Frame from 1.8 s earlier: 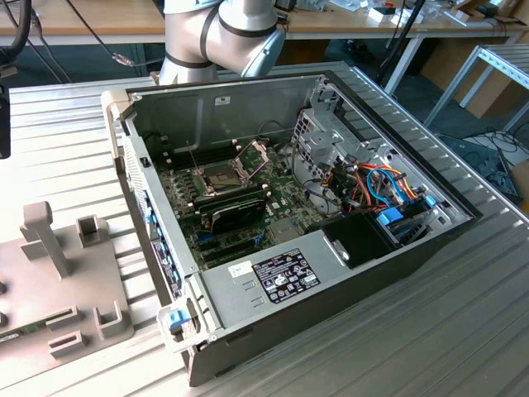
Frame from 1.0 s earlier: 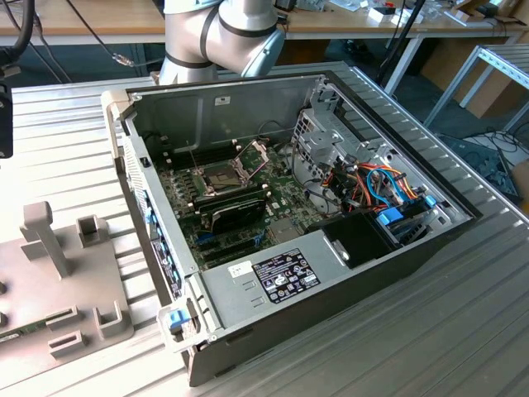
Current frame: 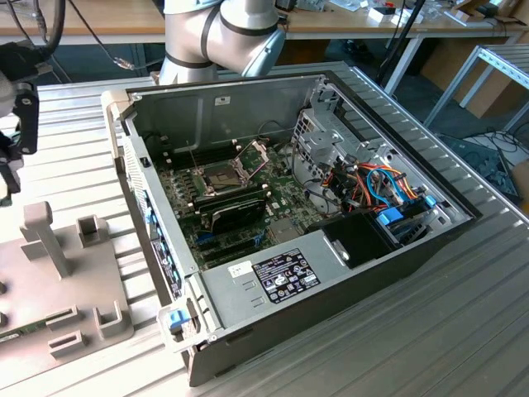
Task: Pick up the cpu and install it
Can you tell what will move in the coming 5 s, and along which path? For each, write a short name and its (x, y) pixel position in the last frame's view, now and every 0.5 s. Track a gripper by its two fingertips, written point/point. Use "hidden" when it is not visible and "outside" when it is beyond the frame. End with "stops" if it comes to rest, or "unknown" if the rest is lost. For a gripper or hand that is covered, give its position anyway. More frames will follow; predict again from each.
silver square CPU: (0, 192) (2, 189) (12, 186) (30, 182) (49, 179) (66, 176) (78, 173) (90, 171) (102, 168) (113, 166) (125, 164)
gripper: (9, 187)/outside (24, 184)/outside (38, 181)/outside (56, 178)/(2, 188) (72, 175)/(20, 185) (89, 171)/(39, 181) (101, 169)/(52, 178) (114, 167)/(67, 176) (124, 165)/(78, 173) (134, 163)/(89, 171) (145, 161)/(102, 169)

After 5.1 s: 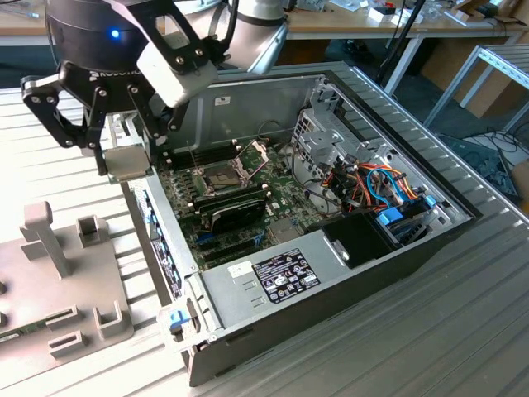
silver square CPU: (127, 164) (135, 162) (136, 162) (140, 161) (145, 160) (151, 159) (157, 158) (163, 157) (166, 156) stops
gripper: (147, 160)/(104, 169) (155, 159)/(113, 167) (156, 159)/(113, 167) (159, 158)/(117, 166) (164, 157)/(123, 165) (167, 157)/(126, 164) (167, 157)/(126, 164) (179, 154)/(139, 162) (183, 154)/(144, 161) stops

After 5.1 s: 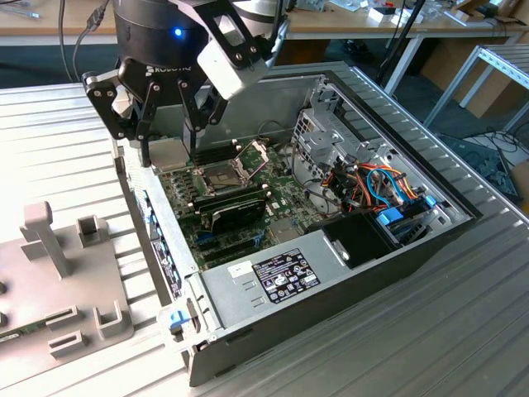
silver square CPU: (169, 156) (169, 156) (170, 156) (170, 156) (174, 155) (180, 154) (189, 152) (198, 150) (209, 149) (219, 147) (225, 146)
gripper: (185, 153)/(147, 160) (186, 153)/(148, 160) (186, 153)/(148, 160) (186, 153)/(148, 160) (191, 152)/(153, 160) (197, 151)/(160, 159) (206, 150)/(169, 157) (214, 149)/(178, 156) (225, 147)/(191, 154) (233, 146)/(199, 153) (238, 145)/(205, 152)

